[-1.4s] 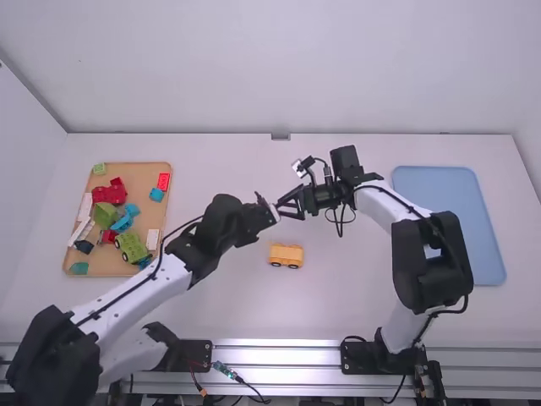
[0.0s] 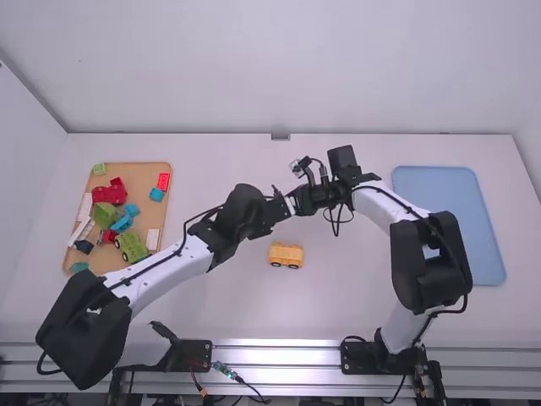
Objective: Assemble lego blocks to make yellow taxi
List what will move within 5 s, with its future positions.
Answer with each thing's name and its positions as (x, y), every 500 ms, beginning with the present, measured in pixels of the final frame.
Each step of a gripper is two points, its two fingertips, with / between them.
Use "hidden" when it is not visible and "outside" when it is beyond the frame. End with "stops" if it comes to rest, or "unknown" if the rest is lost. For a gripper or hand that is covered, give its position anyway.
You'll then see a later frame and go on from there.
robot's left gripper: (266, 197)/(272, 211) (255, 191)/(272, 226) (254, 192)/(265, 225) (269, 209)/(272, 236) (275, 214)/(278, 238) (275, 217)/(278, 236) (275, 219)/(278, 234) (276, 219)/(278, 232) (277, 225)/(277, 227) (277, 221)/(278, 230) (280, 223)/(281, 233)
robot's right gripper: (274, 207)/(276, 204) (279, 209)/(282, 206) (290, 226)/(291, 219) (285, 230)/(284, 222) stops

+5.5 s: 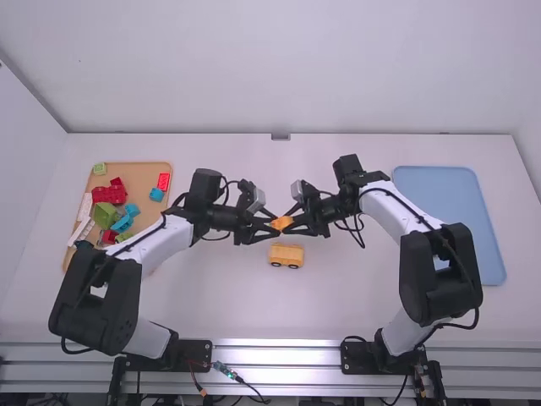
yellow lego roof block: (281, 223) (282, 223) (274, 233) (270, 232) (266, 231) (269, 235) (271, 238) (269, 241) stops
yellow lego car base with wheels: (286, 255) (286, 255) (286, 255) (286, 255) (286, 255) (286, 255) (285, 256) (284, 257) (282, 255) (278, 251) (276, 249)
robot's left gripper: (277, 220)/(279, 232) (278, 224)/(279, 229) (270, 233)/(271, 239) (265, 230)/(266, 237) (261, 229)/(263, 236) (263, 231)/(264, 239) (267, 235)/(268, 242) (267, 238)/(267, 245) (263, 240)/(263, 248) stops
robot's right gripper: (283, 230)/(283, 221) (284, 232)/(282, 220) (298, 245)/(294, 215) (302, 248)/(302, 214) (294, 251)/(303, 220) (289, 264)/(293, 231) (288, 273)/(293, 243) (281, 268)/(283, 247) (281, 264)/(282, 246) (277, 256)/(276, 237) (274, 259)/(271, 237)

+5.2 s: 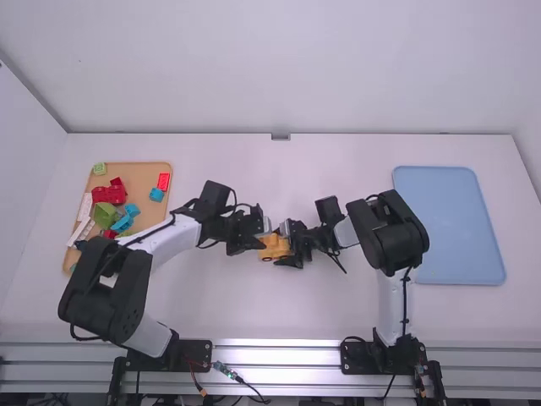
robot's left gripper: (263, 236)/(264, 243) (270, 239)/(271, 246) (271, 240)/(271, 247) (273, 239)/(273, 246) (273, 240)/(273, 247) (274, 240)/(274, 247) (273, 241)/(273, 247) (274, 241)/(275, 248) (274, 241)/(275, 248) (274, 240)/(276, 254) (271, 230)/(276, 261)

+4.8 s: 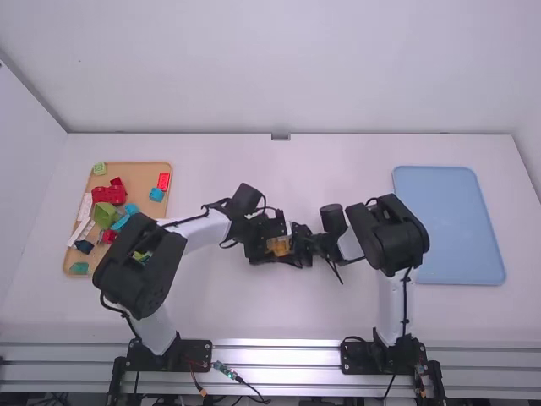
yellow lego roof block: (276, 245) (276, 245) (275, 245) (272, 240) (351, 207) (399, 188) hidden (433, 220) hidden hidden hidden
yellow lego car base with wheels: (276, 250) (275, 250) (274, 250) (272, 244) (351, 212) (406, 200) (424, 219) (428, 223) stops
robot's left gripper: (273, 233)/(277, 260) (261, 221)/(266, 253) (236, 214)/(242, 246) (236, 213)/(242, 246) (236, 208)/(243, 241) (235, 203)/(244, 236) (235, 202)/(244, 234) (226, 191)/(243, 216) (186, 202)/(218, 203) (167, 197)/(199, 196) (166, 200)/(188, 201)
robot's right gripper: (275, 258)/(276, 240) (274, 262)/(276, 236) (267, 264)/(268, 234) (264, 253)/(266, 236) (331, 209)/(344, 196) (420, 198)/(441, 194) (414, 211)/(445, 212) (414, 214)/(448, 218) (388, 193)/(426, 194) (366, 189)/(399, 189) (374, 191)/(398, 191)

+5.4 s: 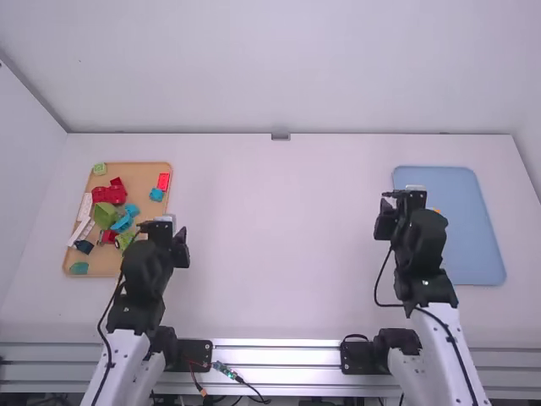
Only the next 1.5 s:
robot's left gripper: (173, 229)/(184, 230) (180, 242)/(180, 242) (175, 235)/(175, 235) (174, 233)/(174, 233)
robot's right gripper: (383, 201)/(396, 201) (383, 234)/(383, 234) (383, 241)/(383, 241) (388, 234)/(388, 234)

